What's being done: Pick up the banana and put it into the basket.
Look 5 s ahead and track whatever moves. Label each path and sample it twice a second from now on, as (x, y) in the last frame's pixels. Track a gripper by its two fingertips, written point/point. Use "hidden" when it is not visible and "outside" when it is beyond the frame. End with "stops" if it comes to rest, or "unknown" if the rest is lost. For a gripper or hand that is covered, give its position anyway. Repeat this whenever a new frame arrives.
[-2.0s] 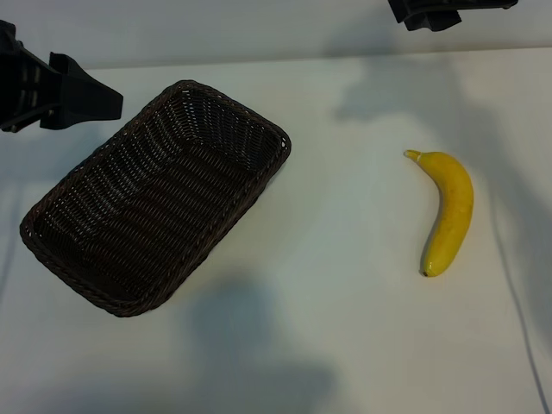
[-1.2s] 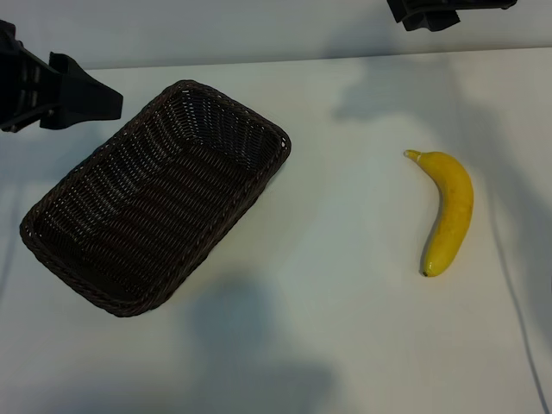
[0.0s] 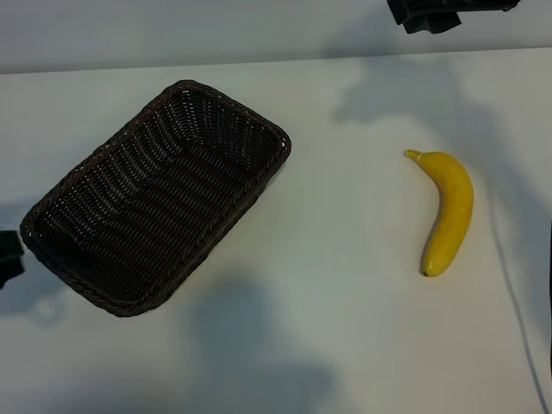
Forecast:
dark brown wicker basket: (155, 198) (155, 198) (155, 198) (155, 198) (163, 201) (174, 207) (222, 184) (245, 164) (243, 170) (245, 166) (269, 166)
robot's left gripper: outside/(17, 264) outside/(22, 243) (26, 268)/(61, 238) (52, 269)/(76, 246) (67, 258)/(76, 249) (65, 247)/(76, 239) (115, 176)/(125, 171) (140, 155)/(150, 151) (140, 159)/(150, 157) (145, 156)/(155, 154) (188, 152)/(198, 151)
robot's right gripper: (411, 20)/outside (411, 21)/outside (413, 26)/(463, 3) (415, 36)/(464, 12) (416, 39)/(465, 16) (416, 39)/(465, 16) (415, 39)/(465, 16) (413, 41)/(462, 18) (413, 41)/(462, 18) (409, 42)/(458, 20) (409, 42)/(458, 20)

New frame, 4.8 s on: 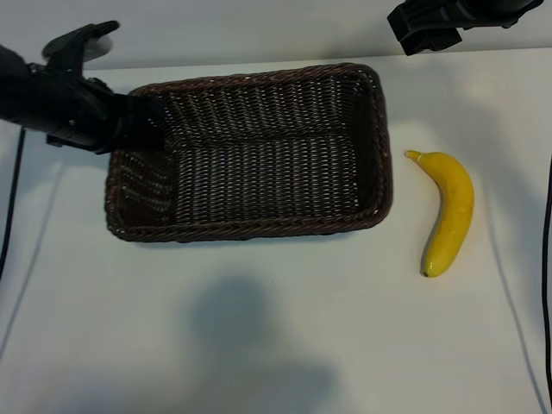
dark brown wicker basket: (251, 155) (286, 178) (269, 183) (274, 182) (279, 182) (285, 181) (288, 178) stops
robot's left gripper: (154, 144)/(163, 141) (196, 158)/(206, 156) (177, 158)/(187, 157) (178, 151)/(188, 150) (186, 159)/(196, 157) (189, 169)/(222, 161) (184, 146)/(219, 139) (149, 143)/(185, 139) (123, 117)/(162, 119) (82, 115)/(124, 127) (59, 137)/(103, 152)
robot's right gripper: (409, 42)/(458, 20) (410, 45)/(459, 23) (412, 50)/(461, 28) (413, 51)/(461, 29) (413, 51)/(461, 29) (413, 51)/(461, 29) (413, 53)/(462, 31) (414, 54)/(463, 32) (416, 57)/(465, 34) (428, 62)/(477, 38) (428, 56)/(477, 31)

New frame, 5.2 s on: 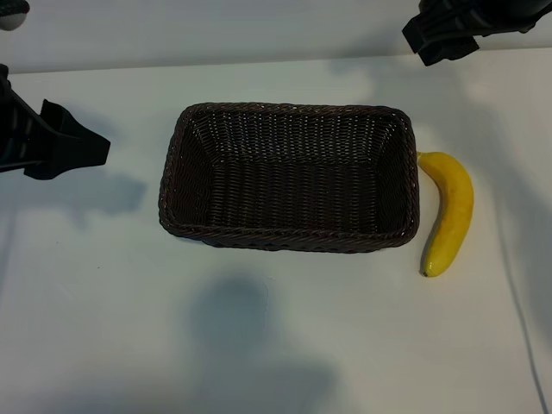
robot's right gripper: (428, 53)/(477, 28) (461, 42)/(514, 14) (511, 36)/outside (495, 78)/(542, 66) (521, 154)/outside (494, 178)/(538, 167) (473, 172)/(516, 163) (469, 171)/(512, 163) (461, 200)/(502, 194) (443, 198)/(482, 193) (423, 219)/(460, 213)

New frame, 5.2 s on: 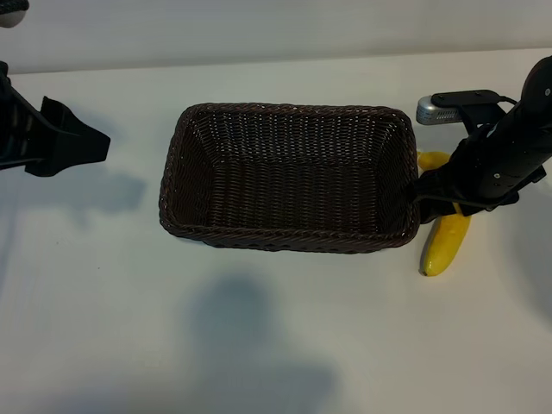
yellow banana: (448, 210) (454, 209) (450, 212) (447, 214) (444, 215) (441, 218) (441, 219) (448, 201) (464, 166) (454, 124) (384, 140)
robot's right gripper: (423, 218)/(459, 211) (432, 220)/(470, 211) (442, 217)/(480, 207) (440, 217)/(478, 208) (428, 227)/(466, 220) (432, 225)/(461, 220) (432, 224)/(460, 219) (437, 218)/(465, 214) (458, 174)/(487, 168) (476, 121)/(509, 116) (385, 148)/(413, 139)

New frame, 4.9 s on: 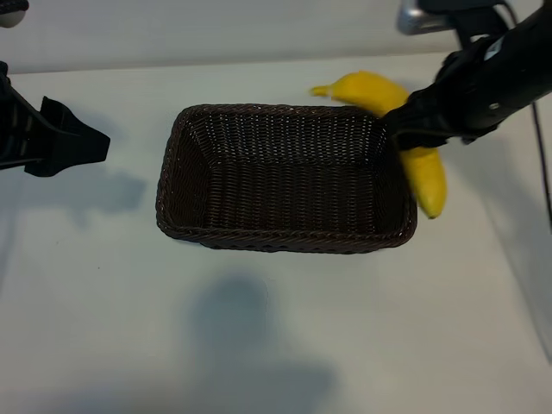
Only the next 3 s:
yellow banana: (398, 134) (348, 158) (321, 181) (312, 197) stops
robot's right gripper: (399, 141)/(428, 134) (346, 174)/(372, 162) (325, 177)/(362, 162) (328, 165)/(370, 149) (410, 124)/(457, 105) (439, 112)/(488, 90) (438, 118)/(486, 96)

